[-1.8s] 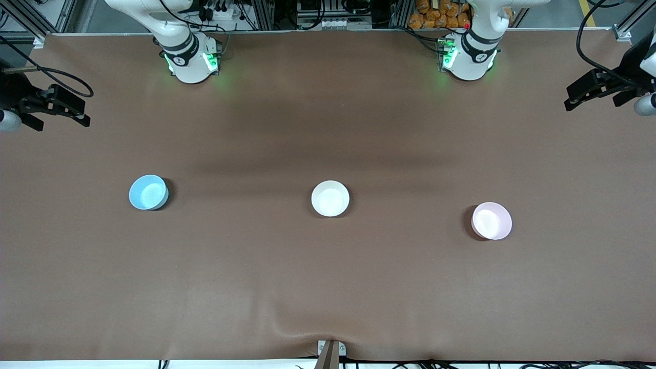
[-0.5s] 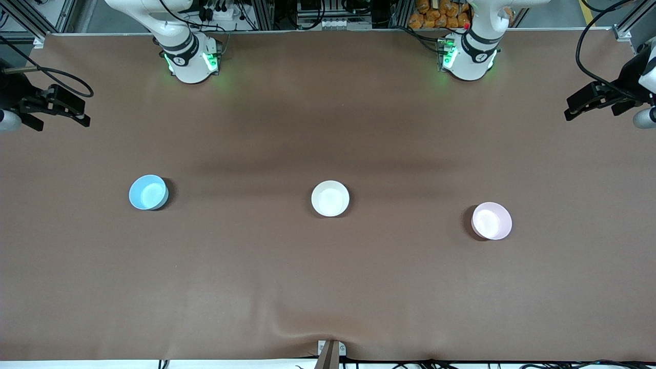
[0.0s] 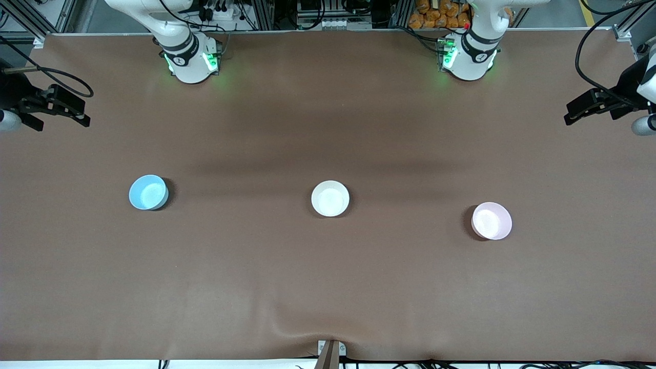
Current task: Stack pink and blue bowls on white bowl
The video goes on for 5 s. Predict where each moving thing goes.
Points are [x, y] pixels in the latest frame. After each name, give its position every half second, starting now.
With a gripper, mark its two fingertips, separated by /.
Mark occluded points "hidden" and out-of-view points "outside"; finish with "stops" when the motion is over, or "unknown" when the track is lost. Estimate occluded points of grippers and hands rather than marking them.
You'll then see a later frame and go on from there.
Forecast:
pink bowl: [492, 220] [492, 220] [492, 220] [492, 220] [492, 220] [492, 220] [492, 220] [486, 220] [465, 219] [419, 212] [370, 198]
robot's left gripper: [568, 122]/[610, 116] [560, 132]/[601, 127] [554, 137]/[593, 132] [549, 155]/[585, 148] [530, 191]/[561, 184] [508, 213]/[536, 207] [500, 216]/[521, 212] [501, 216]/[506, 215] [485, 220]/[486, 220] [429, 212]/[430, 212] [363, 192]/[364, 192]

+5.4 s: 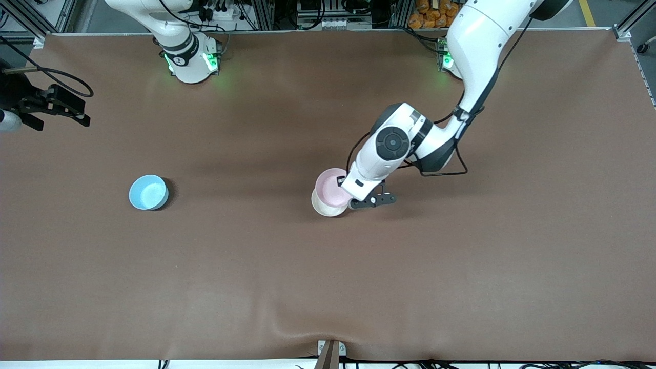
blue bowl: [149, 193] [149, 193] [149, 193] [149, 193] [149, 193] [149, 193] [149, 193] [149, 193] [149, 193] [149, 193] [172, 192]
robot's left gripper: [351, 186]/[352, 186] [348, 186]/[349, 186] [346, 189]/[347, 189] [345, 195]/[352, 194] [373, 205]/[401, 197] [468, 179]/[503, 169] [562, 149]/[602, 142] [605, 136]/[646, 128] [609, 134]/[650, 125] [611, 134]/[652, 125] [596, 133]/[638, 126]
robot's right gripper: [44, 126]/[87, 123] [44, 126]/[87, 123] [44, 126]/[87, 123] [44, 127]/[87, 123] [42, 130]/[85, 127] [39, 152]/[76, 153] [58, 172]/[89, 172] [99, 189]/[119, 188] [111, 194]/[127, 193] [124, 192]/[133, 191] [130, 191]/[130, 191]

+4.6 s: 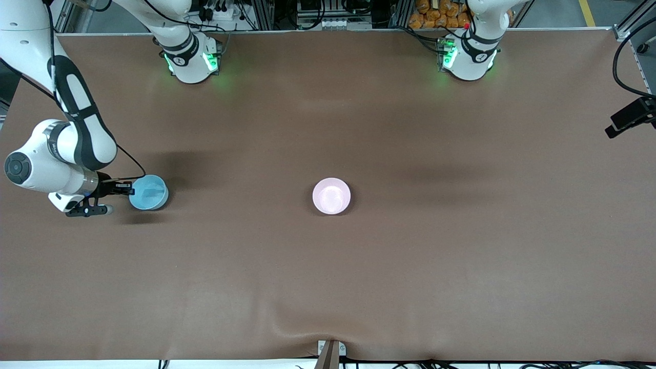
blue bowl: [149, 193] [177, 191] [206, 190] [235, 189] [300, 175] [327, 182] [330, 194] stops
robot's left gripper: [610, 135]/[652, 126] [596, 133]/[637, 126] [595, 132]/[636, 124] [592, 131]/[633, 124] [591, 133]/[631, 126] [588, 134]/[628, 127] [577, 135]/[617, 129] [570, 135]/[611, 130] stops
robot's right gripper: [127, 192]/[132, 191] [132, 189]/[133, 189] [156, 188]/[156, 188] [215, 185]/[216, 185] [287, 165]/[287, 165] [311, 177]/[312, 177] [314, 185]/[314, 185] [314, 187]/[314, 188] [310, 186]/[318, 191] [290, 181]/[314, 195] [206, 182]/[236, 196]

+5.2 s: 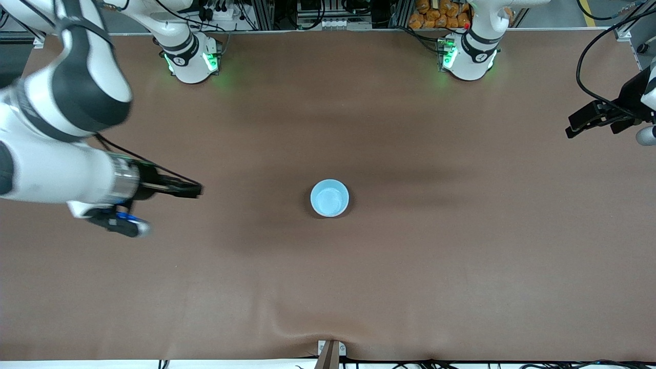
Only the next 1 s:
robot's right gripper: [170, 180]/[202, 190] [105, 168]/[145, 176] [75, 149]/[117, 156]

